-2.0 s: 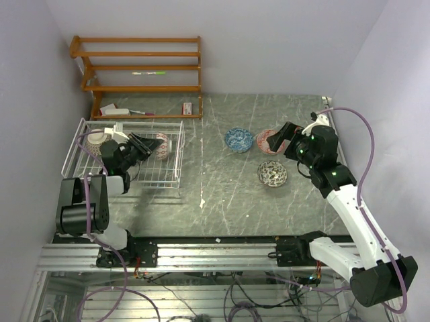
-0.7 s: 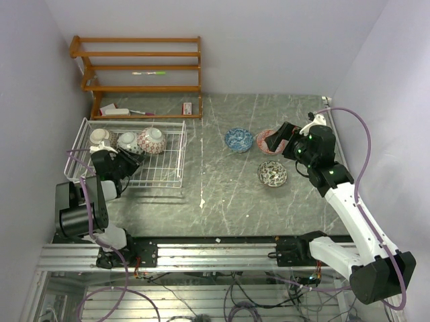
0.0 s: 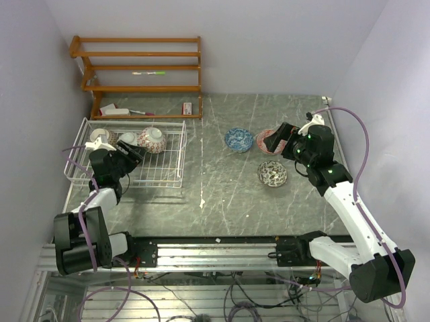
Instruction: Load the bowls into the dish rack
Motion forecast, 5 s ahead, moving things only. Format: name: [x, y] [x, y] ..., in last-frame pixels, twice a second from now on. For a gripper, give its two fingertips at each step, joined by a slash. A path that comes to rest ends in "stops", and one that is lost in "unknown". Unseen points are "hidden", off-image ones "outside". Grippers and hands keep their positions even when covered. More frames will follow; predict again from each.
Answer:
white bowl with red diamond pattern: [152, 141] [152, 141] hidden hidden hidden hidden hidden hidden hidden hidden [165, 146]
robot's left gripper: [137, 157]/[147, 148] [138, 138]/[153, 129] [150, 135]/[170, 130] [150, 131]/[171, 129] [150, 131]/[166, 131] [149, 132]/[165, 131] [147, 131]/[162, 131] [151, 131]/[162, 131] [154, 131]/[165, 131] [160, 129]/[172, 129] [160, 133]/[171, 132]

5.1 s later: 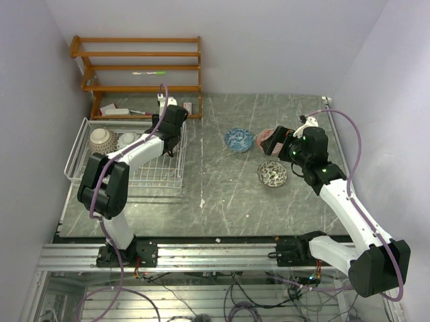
blue patterned bowl with dotted outside: [239, 140] [239, 140] [239, 140] [240, 140] hidden hidden hidden [229, 134] [177, 129] [164, 147] [161, 163]
robot's left gripper: [159, 133]/[171, 132] [149, 132]/[171, 131] [184, 124]/[207, 130] [230, 135]/[244, 150] [245, 145]/[253, 161] [243, 152]/[248, 162] [244, 153]/[244, 153] [236, 147]/[236, 147] [182, 128]/[182, 128] [159, 148]/[159, 148] [158, 155]/[158, 155]
robot's right gripper: [262, 143]/[282, 148] [262, 143]/[282, 148] [266, 137]/[286, 142] [283, 120]/[306, 128] [280, 126]/[303, 134] [279, 127]/[301, 135] [279, 127]/[301, 134] [280, 128]/[302, 136] [274, 138]/[295, 144] [272, 140]/[292, 147] [270, 141]/[291, 148]

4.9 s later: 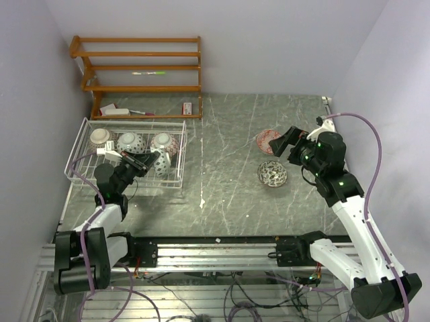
blue patterned bowl with dotted outside: [161, 162] [160, 166] [150, 169] [147, 173] [143, 178] [139, 175] [138, 175] [138, 175] [135, 175] hidden [99, 170]
robot's left gripper: [158, 153]/[158, 153] [157, 157]/[157, 157] [143, 162]/[146, 154] [134, 171]/[143, 158] [125, 169]/[136, 154] [116, 156]/[133, 142] [125, 169]/[147, 159] [123, 176]/[143, 167] [128, 171]/[141, 164] [121, 171]/[132, 165] [100, 172]/[105, 168]
robot's right gripper: [271, 141]/[291, 148] [269, 141]/[289, 147] [266, 142]/[286, 148] [265, 143]/[285, 149] [263, 144]/[283, 149] [262, 143]/[281, 148] [260, 147]/[279, 152] [258, 151]/[277, 155] stops

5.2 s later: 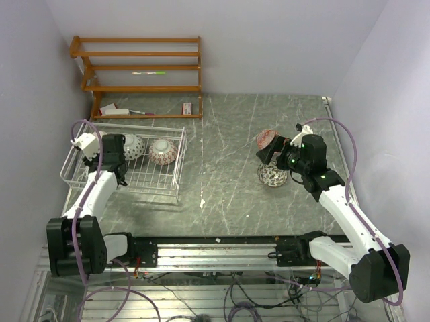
pink bowl with black floral inside: [272, 174] [272, 174] [272, 174] [272, 174] [273, 174] [273, 174] [266, 174] [243, 174] [214, 174] [211, 174] [210, 174]
robot's left gripper: [96, 171]/[101, 167] [88, 175]/[101, 163] [99, 154]/[118, 138] [202, 144]/[223, 150] [249, 160]/[265, 168] [260, 167]/[268, 171] [262, 167]/[262, 167] [222, 167]/[222, 167] [198, 169]/[200, 169] [190, 166]/[207, 169] [210, 174]/[224, 183]
robot's right gripper: [258, 153]/[276, 157] [258, 154]/[277, 158] [260, 151]/[280, 157] [278, 117]/[300, 125] [289, 114]/[311, 123] [287, 118]/[310, 127] [287, 121]/[310, 129] [285, 124]/[307, 132] [282, 129]/[304, 137] [281, 131]/[303, 138] [279, 134]/[301, 141]

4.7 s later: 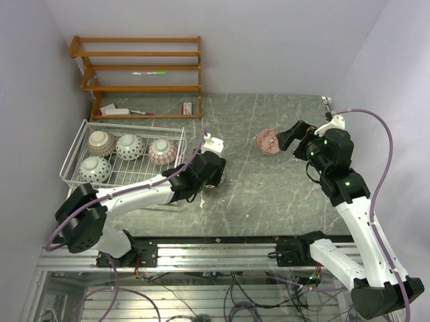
pink bowl with black floral inside: [211, 174] [209, 174] [213, 165] [185, 145] [157, 153] [147, 164] [144, 165] [140, 166] [135, 167] [133, 166] [133, 164]
robot's left gripper: [203, 166]/[218, 172] [213, 180]/[222, 186] [226, 182]/[226, 182] [193, 139]/[193, 139] [158, 156]/[158, 156] [146, 156]/[147, 156] [145, 161]/[147, 158] [138, 164]/[141, 158] [125, 170]/[133, 158] [115, 173]/[127, 157] [111, 173]/[122, 156]
robot's right gripper: [279, 134]/[301, 141] [279, 134]/[301, 141] [277, 133]/[299, 141] [277, 134]/[299, 141] [276, 135]/[297, 143] [274, 137]/[295, 144] [272, 137]/[293, 143] stops

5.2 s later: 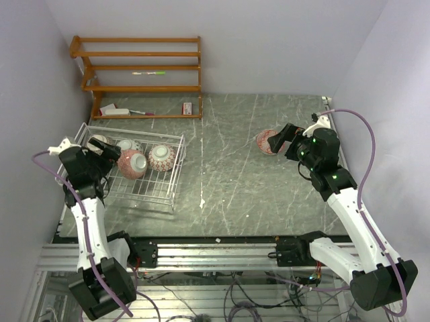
pink bowl with black floral inside: [132, 164] [132, 164] [132, 164] [132, 164] [132, 164] [132, 164] [132, 164] [130, 164] [122, 168] [123, 173] [122, 174]
robot's left gripper: [105, 164]/[118, 148] [105, 157]/[124, 144] [131, 154]/[154, 147] [136, 156]/[159, 152] [132, 160]/[153, 158] [131, 164]/[151, 162] [130, 164]/[147, 162] [133, 164]/[144, 163] [124, 170]/[135, 166] [124, 176]/[135, 171] [117, 179]/[138, 170]
robot's right gripper: [269, 138]/[290, 144] [263, 140]/[282, 145] [257, 143]/[276, 146] [254, 149]/[272, 153] stops

